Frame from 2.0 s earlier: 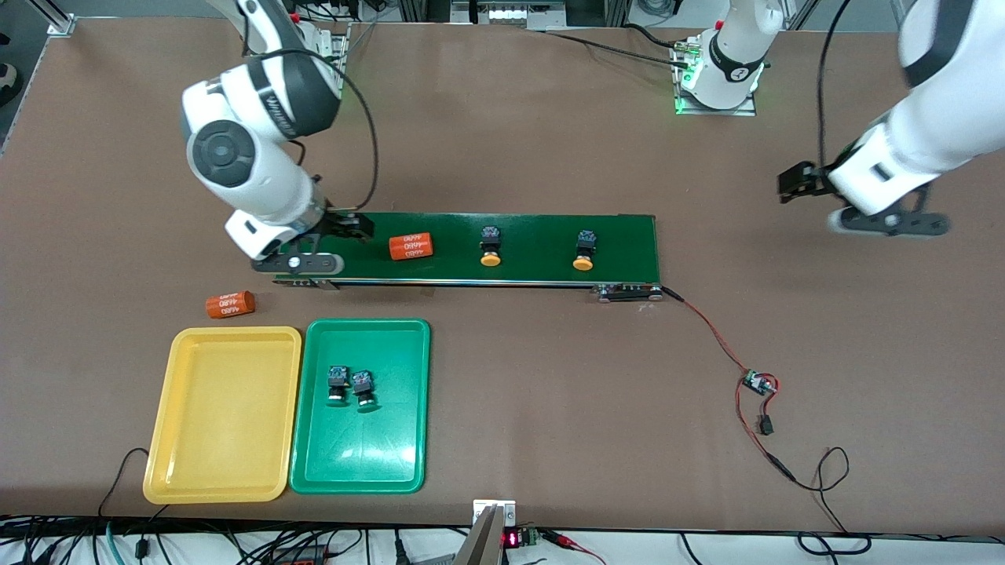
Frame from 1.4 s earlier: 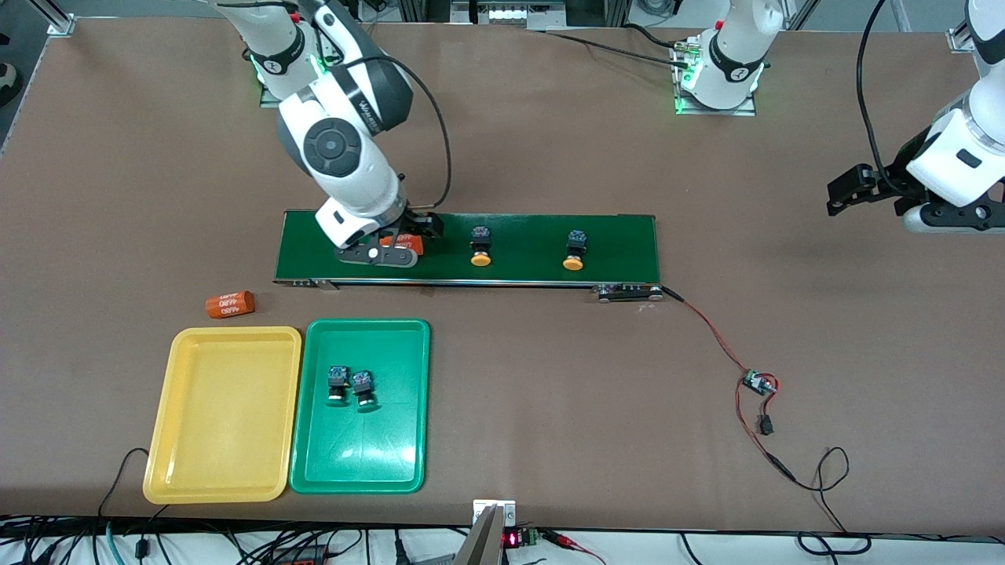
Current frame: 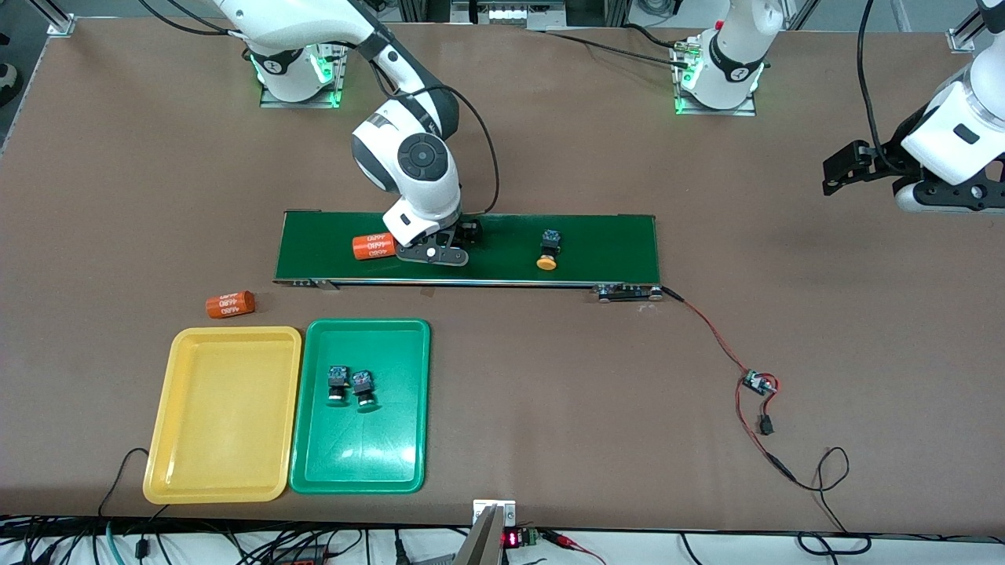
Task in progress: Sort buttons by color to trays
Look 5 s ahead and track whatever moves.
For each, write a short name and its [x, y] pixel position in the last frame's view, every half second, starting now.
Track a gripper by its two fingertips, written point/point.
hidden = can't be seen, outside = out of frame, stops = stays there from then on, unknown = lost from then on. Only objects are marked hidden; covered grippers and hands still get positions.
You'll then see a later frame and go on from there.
orange cylinder: [374, 246] [364, 246] [354, 246] [341, 246] [335, 245] [326, 245] [317, 245] [307, 245] [297, 245] [292, 245] hidden
yellow push button: hidden hidden hidden [267, 306] [232, 325] [203, 355] [203, 372] stops
yellow push button: [548, 250] [538, 250] [529, 250] [519, 250] [509, 250] [500, 250] [490, 250] [480, 250] [470, 249] [461, 248] [451, 248]
robot's right gripper: [424, 239]/[465, 244] [435, 243]/[455, 245] [416, 254]/[435, 255] [305, 286]/[327, 285] [216, 317]/[237, 313] [183, 367]/[203, 362] [187, 371]/[207, 367] [176, 373]/[222, 363] [188, 351]/[236, 342] [241, 290]/[289, 288] [298, 268]/[344, 268]

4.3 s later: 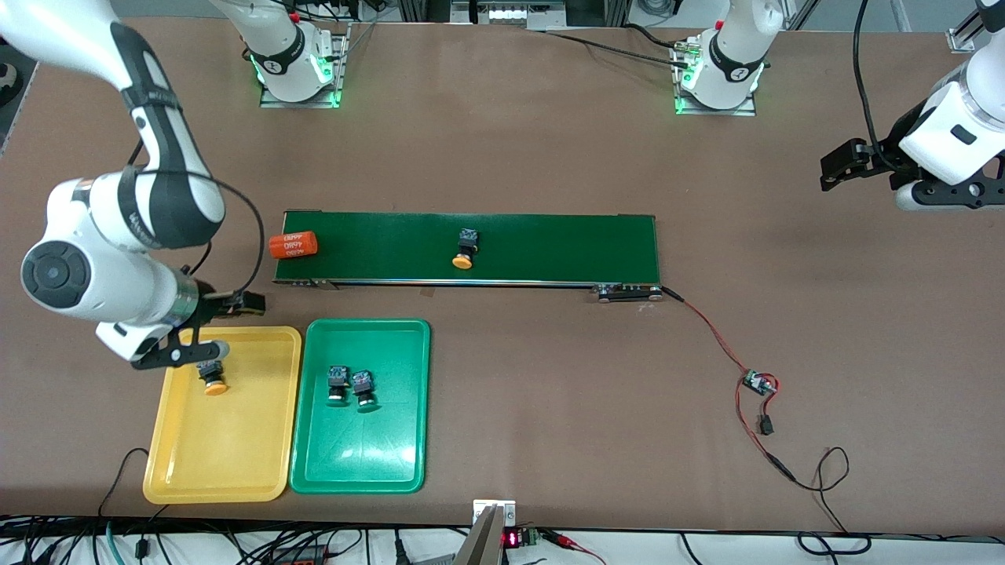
orange cylinder: [292, 245] hidden hidden hidden [237, 276] [237, 276] [237, 276] [237, 276] [237, 276] [237, 276] hidden
yellow push button: [465, 248] [455, 248] [446, 248] [435, 248] [425, 248] [415, 248] [405, 248] hidden hidden [333, 272] [271, 313]
robot's right gripper: [211, 316]/[260, 309] [280, 272]/[327, 273] [326, 249]/[371, 253] [357, 240]/[402, 242] [370, 243]/[413, 247] [372, 243]/[415, 247] [377, 245]/[419, 248] [381, 247]/[416, 249] [384, 253]/[402, 254] [326, 272]/[346, 272] [269, 309]/[290, 308]

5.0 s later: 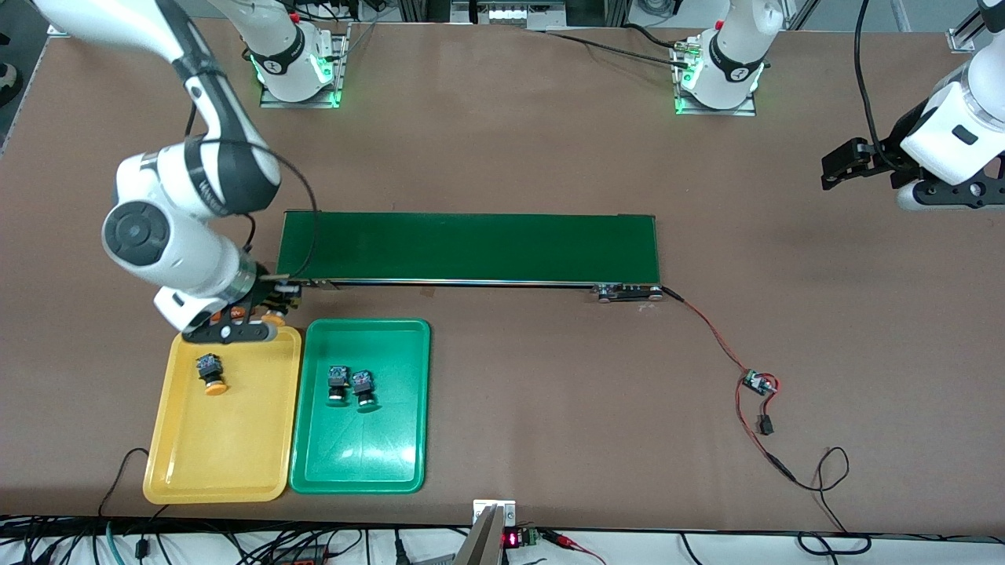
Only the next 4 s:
yellow push button: [273, 311] [245, 346] [236, 366] [238, 370] stops
robot's right gripper: [272, 305]/[293, 305] [233, 350]/[253, 348] [231, 366]/[250, 364] [221, 370]/[257, 367] [199, 373]/[245, 369] [129, 324]/[185, 322] [95, 246]/[158, 245] [104, 209]/[162, 216] [90, 210]/[150, 212]

